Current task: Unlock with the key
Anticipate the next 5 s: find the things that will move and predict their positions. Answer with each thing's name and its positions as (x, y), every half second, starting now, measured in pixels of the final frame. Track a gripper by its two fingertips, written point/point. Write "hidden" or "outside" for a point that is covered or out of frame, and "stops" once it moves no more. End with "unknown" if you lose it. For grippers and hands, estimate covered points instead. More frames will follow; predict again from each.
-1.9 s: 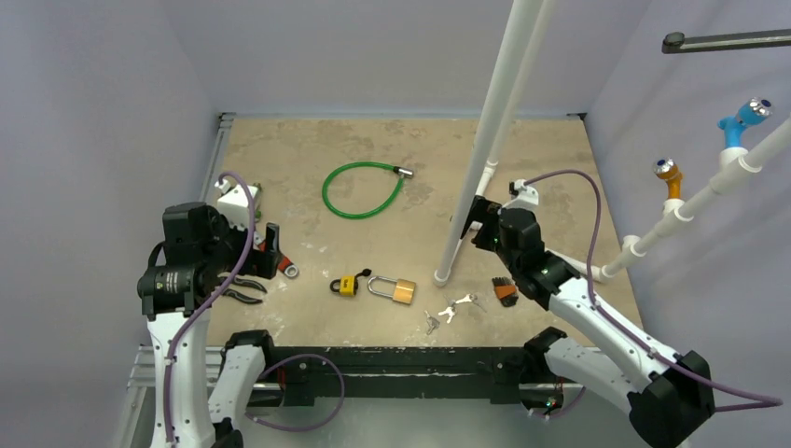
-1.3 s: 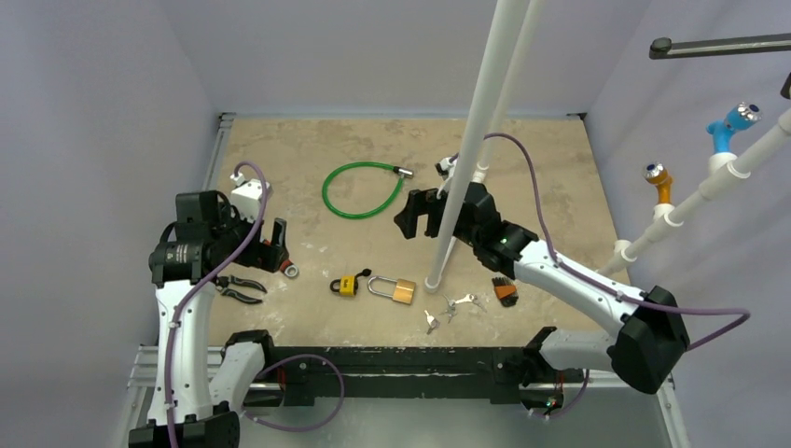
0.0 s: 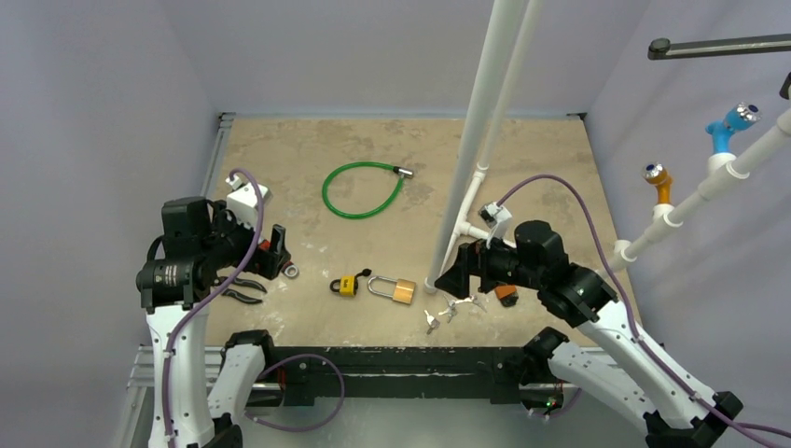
white pipe frame with taps: (577, 182) (575, 181) (572, 176) (571, 174) (570, 173) (589, 163) (606, 152) (617, 144) stops
robot's left gripper: (251, 238)/(289, 255) (250, 243)/(288, 262) (250, 244)/(287, 264) (248, 246)/(286, 268) (246, 249)/(283, 272) (241, 252)/(278, 277) (240, 253)/(277, 279) (239, 254)/(277, 281) (240, 259)/(276, 287) (243, 269)/(277, 300) (247, 270)/(280, 301)
robot's right gripper: (436, 282)/(460, 268) (421, 256)/(443, 258) (390, 281)/(410, 282) (379, 260)/(401, 266) (364, 252)/(386, 260) (404, 195)/(424, 214) (431, 176)/(453, 194) (432, 161)/(452, 173) (456, 155)/(471, 167) (458, 151)/(475, 163) (441, 184)/(463, 193)

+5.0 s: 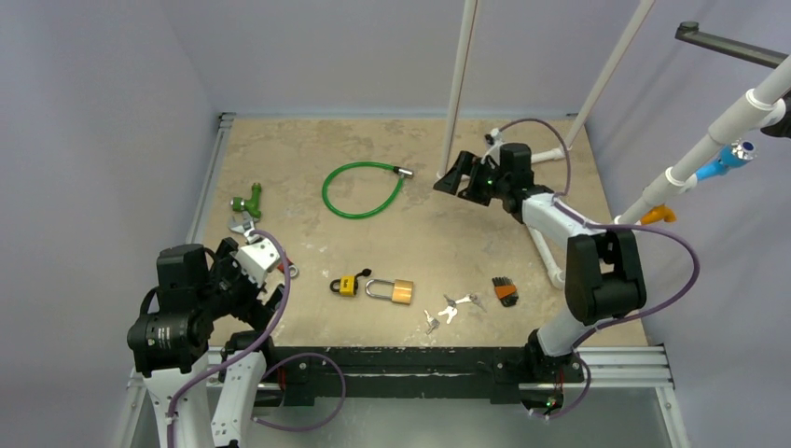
robot's left gripper: (247, 270)/(280, 301) (247, 269)/(281, 299) (247, 267)/(281, 297) (252, 267)/(285, 296) (260, 265)/(290, 291) (262, 261)/(291, 286) stops
robot's right gripper: (434, 187)/(457, 194) (390, 159)/(417, 154) (408, 145)/(438, 144) (388, 216)/(421, 207) (412, 275)/(442, 265) (411, 330)/(436, 320) (410, 325)/(431, 318) (411, 322)/(432, 315) (419, 315)/(440, 310) (440, 302)/(460, 301) (446, 307)/(458, 306)

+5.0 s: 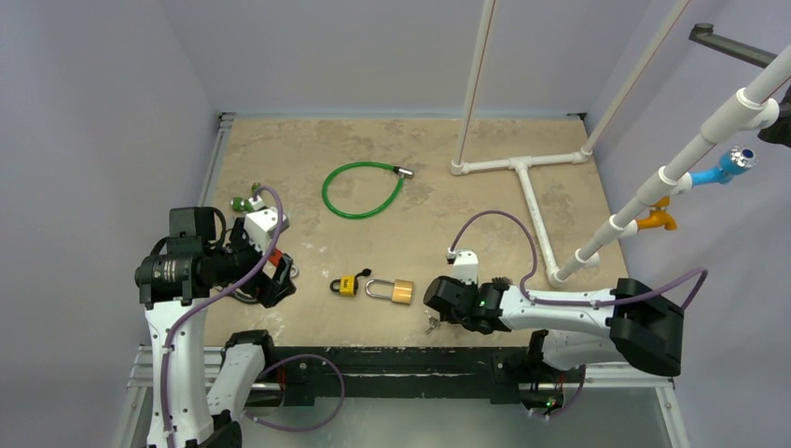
small bunch of silver keys: hidden (442, 314) (438, 307) (433, 299) (412, 291) (385, 282) (376, 280) stops
robot's left gripper: (266, 261)/(294, 288) (266, 261)/(295, 288) (268, 261)/(296, 288) (295, 262)/(316, 293) (345, 259)/(356, 290) (360, 257)/(361, 296) (373, 260)/(370, 304) (379, 266)/(379, 284) (375, 277)/(375, 281) (367, 271)/(367, 273) (367, 275)/(367, 277)
robot's right gripper: (445, 307)/(458, 306) (449, 305)/(450, 305) (444, 302)/(446, 302) (437, 292)/(438, 292) (414, 283)/(415, 283) (386, 273)/(386, 272) (377, 269)/(377, 269) (374, 269)/(375, 268) (378, 265)/(379, 264) (384, 267)/(385, 267) (384, 275)/(395, 261)

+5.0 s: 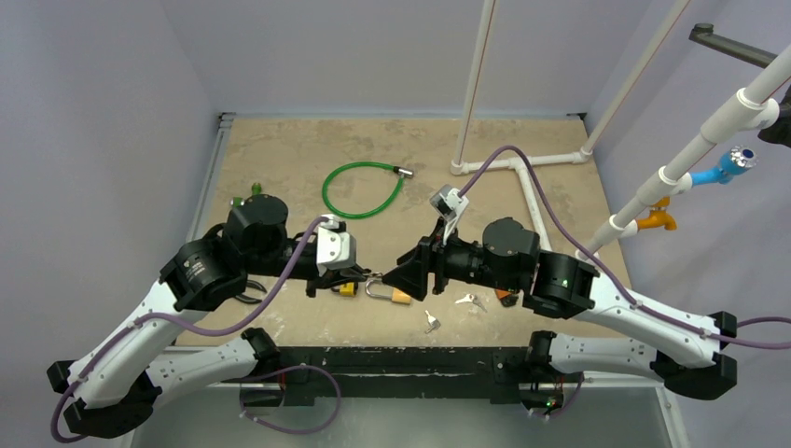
robot's right gripper: (384, 276)/(396, 261) (373, 273)/(383, 254) (369, 278)/(375, 264) (368, 288)/(371, 279) (371, 282)/(372, 281) (377, 286)/(377, 285) (375, 288)/(376, 286) (375, 287)/(376, 285) (374, 299)/(383, 267) (378, 280)/(384, 261) (372, 280)/(374, 273)

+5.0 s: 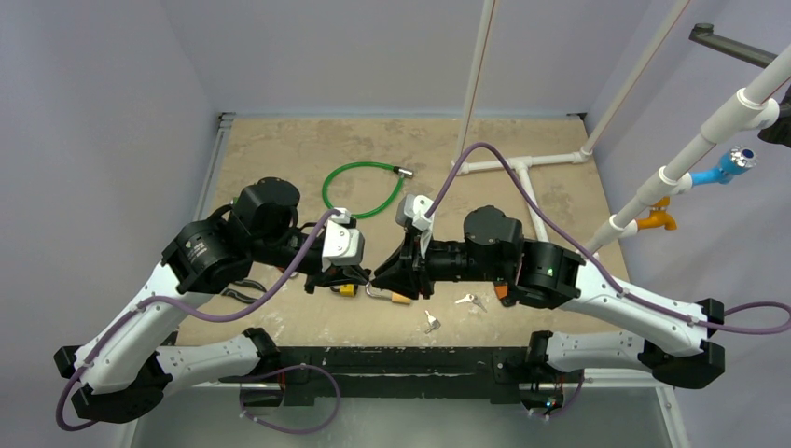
brass padlock with long shackle: (391, 291) (391, 291) (391, 291) (391, 291) (391, 291) (390, 292) (390, 293) (389, 293) (385, 292) (370, 260) (346, 250)
small bunch of silver keys: (372, 286) (372, 285) (373, 289) (384, 292) (423, 298) (439, 292) (455, 285) (469, 279) (470, 274) (467, 266) (437, 271)
robot's left gripper: (368, 278)/(368, 280) (368, 276)/(368, 278) (368, 277)/(368, 279) (371, 247)/(368, 297) (369, 265)/(371, 306) (390, 268)/(392, 302) (406, 267)/(401, 300) (410, 274)/(403, 305) (404, 279)/(402, 299) (398, 239)/(396, 263) (355, 245)/(350, 274)
robot's right gripper: (372, 281)/(374, 274) (373, 285)/(374, 277) (374, 280)/(374, 279) (381, 289)/(381, 288) (425, 288)/(425, 287) (449, 282)/(450, 282) (470, 272)/(471, 271) (468, 269)/(469, 268) (469, 267)/(469, 267) (468, 258)/(468, 257) (437, 260)/(438, 259)

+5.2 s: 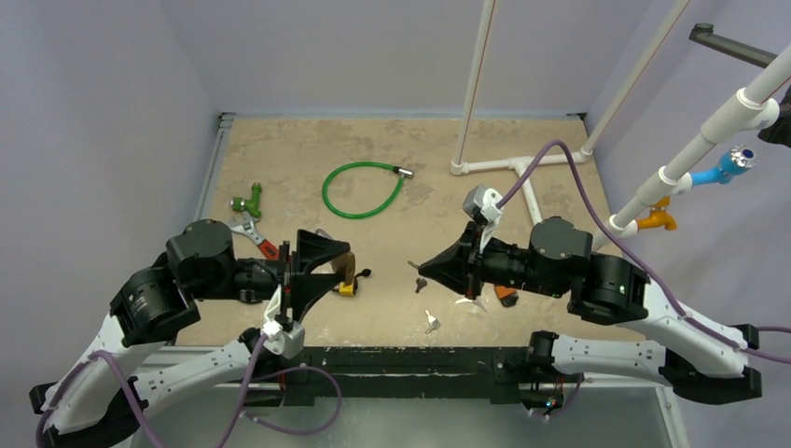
brass padlock with long shackle: (335, 255) (339, 247) (328, 232) (321, 227) (320, 220) stops
small bunch of silver keys: (418, 276) (399, 273) (382, 266) (375, 257) (366, 255) (360, 251) (358, 246) (358, 246) stops
robot's left gripper: (350, 248)/(345, 274) (355, 244)/(348, 264) (345, 228)/(338, 248) (339, 221)/(332, 240) (339, 214)/(331, 233) stops
robot's right gripper: (419, 267)/(420, 266) (396, 267)/(397, 266) (382, 259)/(383, 258) (374, 253)/(375, 252) (365, 246)/(365, 245) (357, 240)/(357, 239) (355, 238)/(355, 237) stops

